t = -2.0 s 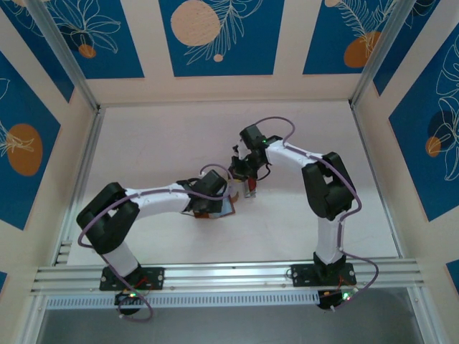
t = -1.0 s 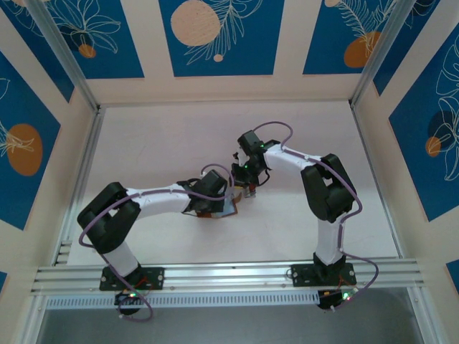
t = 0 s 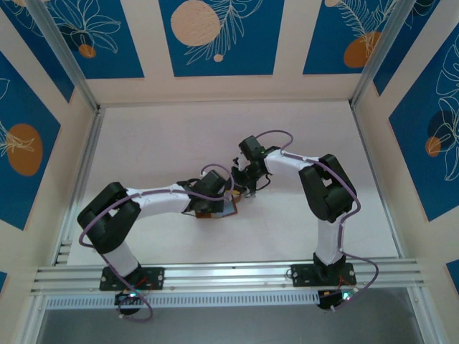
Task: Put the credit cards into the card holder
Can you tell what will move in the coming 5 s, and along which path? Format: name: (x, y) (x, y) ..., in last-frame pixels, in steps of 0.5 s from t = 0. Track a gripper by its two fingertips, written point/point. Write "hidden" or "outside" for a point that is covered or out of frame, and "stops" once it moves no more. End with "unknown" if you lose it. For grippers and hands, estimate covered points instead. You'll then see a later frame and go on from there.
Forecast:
brown leather card holder: (216, 203) (214, 204) (212, 206) (210, 207) (208, 208) (207, 209) (206, 209) (206, 209) (204, 210) stops
yellow credit card: (236, 191) (232, 193) (230, 193) (218, 196) (218, 196) (217, 197) (218, 198) (220, 200) (218, 201) (215, 202) (214, 203)
robot's left gripper: (217, 206)/(219, 206) (210, 206)/(215, 206) (195, 207)/(195, 207) (194, 210)/(194, 210) (178, 207)/(178, 207) (192, 199)/(192, 199) (191, 207)/(191, 207) (192, 206)/(192, 206) (192, 206)/(192, 206) (188, 210)/(188, 210) (187, 211)/(187, 211)
robot's right gripper: (227, 192)/(227, 192) (226, 195)/(226, 195) (224, 195)/(224, 195) (212, 198)/(212, 198) (212, 200)/(212, 200) (212, 200)/(212, 200) (213, 199)/(213, 199) (214, 202)/(214, 202) (211, 205)/(211, 205) (209, 206)/(209, 206) (207, 206)/(207, 206)

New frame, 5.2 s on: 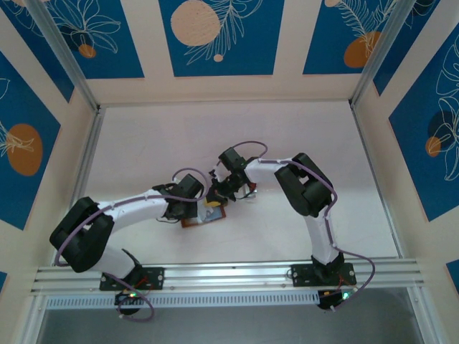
brown leather card holder: (202, 210) (200, 209) (200, 209) (199, 209) (199, 209) (199, 209) (199, 209) (199, 209) (197, 211) (195, 213) (193, 214)
yellow credit card: (213, 203) (211, 202) (210, 202) (210, 201) (209, 202) (209, 203) (210, 205) (209, 204) (207, 206) (206, 207) (203, 208)
robot's left gripper: (187, 211)/(187, 211) (186, 212)/(187, 212) (184, 213)/(184, 213) (183, 215)/(183, 215) (183, 215)/(183, 215) (183, 215)/(183, 215) (183, 215)/(183, 215) (183, 215)/(183, 215) (181, 216)/(181, 216) (179, 216)/(180, 216) (177, 214)/(177, 214)
robot's right gripper: (206, 205)/(206, 205) (204, 205)/(204, 205) (203, 204)/(204, 204) (203, 203)/(203, 203) (203, 205)/(203, 205) (202, 206)/(203, 206) (203, 208)/(203, 208) (202, 207)/(202, 207) (199, 209)/(200, 209) (197, 211)/(197, 211) (196, 212)/(196, 212)

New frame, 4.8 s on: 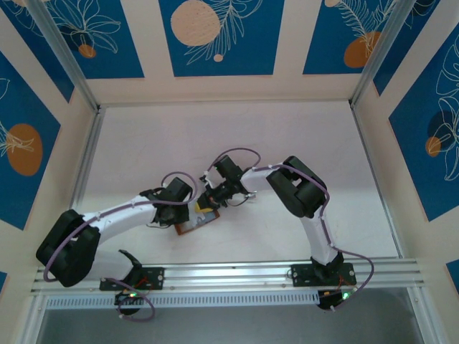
robot's left gripper: (180, 216)/(180, 216) (171, 215)/(171, 215) (171, 219)/(171, 219) (171, 218)/(171, 218) stops

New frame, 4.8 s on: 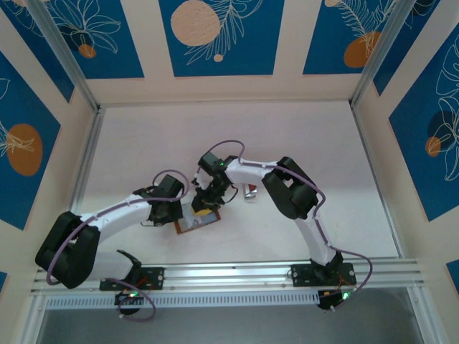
yellow credit card: (202, 211) (210, 209) (208, 207) (205, 209) (202, 211) (199, 214) (201, 213) (205, 214) (205, 216) (208, 213) (212, 209)
robot's right gripper: (195, 215)/(198, 216) (202, 212)/(207, 212) (205, 210)/(205, 210) (203, 210)/(203, 210) (197, 212)/(197, 212) (194, 218)/(195, 218) (196, 217)/(196, 217) (202, 217)/(203, 217) (201, 220)/(202, 220) (205, 215)/(206, 215) (210, 211)/(210, 211)

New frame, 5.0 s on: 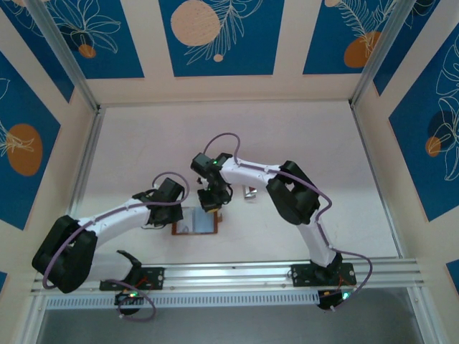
yellow credit card: (212, 209) (204, 213) (200, 212) (197, 211) (196, 210) hidden (197, 208) (198, 208) (199, 208) (202, 206) (208, 204)
robot's left gripper: (174, 216)/(174, 216) (174, 216)/(174, 216) (174, 216)/(176, 216) (176, 217)/(183, 216) (180, 221)/(190, 222) (182, 219)/(193, 221) (180, 223)/(191, 226) (181, 225)/(190, 227) (181, 224)/(187, 226) (184, 226)/(189, 226) (188, 225)/(193, 226)
robot's right gripper: (209, 211)/(210, 211) (201, 216)/(201, 216) (193, 217)/(193, 217) (191, 214)/(192, 214) (191, 213)/(192, 213) (192, 213)/(193, 213) (190, 213)/(191, 213) (189, 213)/(191, 214) (190, 214)/(192, 214) (192, 208)/(195, 209) (201, 208)/(203, 208)

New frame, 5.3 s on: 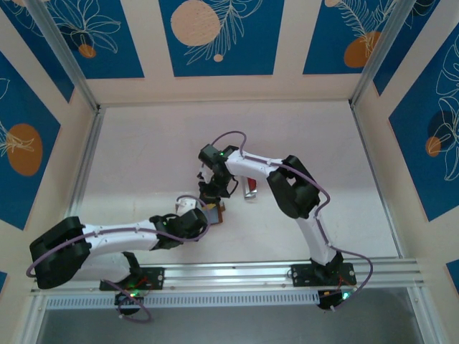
yellow credit card: (209, 205) (212, 207) (212, 207) (212, 207) (212, 207) (213, 206) (213, 206) (217, 197) (239, 177) (261, 166) (260, 168)
robot's left gripper: (189, 224)/(194, 225) (189, 224)/(196, 225) (177, 224)/(185, 224) (171, 213)/(178, 212) (186, 209)/(190, 209) (185, 211)/(188, 211) (183, 214)/(185, 213) (183, 216)/(184, 216) stops
robot's right gripper: (204, 209)/(204, 209) (208, 211)/(208, 211) (208, 211)/(208, 211) (208, 211)/(208, 211) (209, 209)/(209, 209) (209, 209)/(209, 209) (209, 209)/(209, 209) (211, 205)/(211, 205) (235, 167)/(237, 167) (255, 164)/(257, 165) (253, 168)/(256, 169)

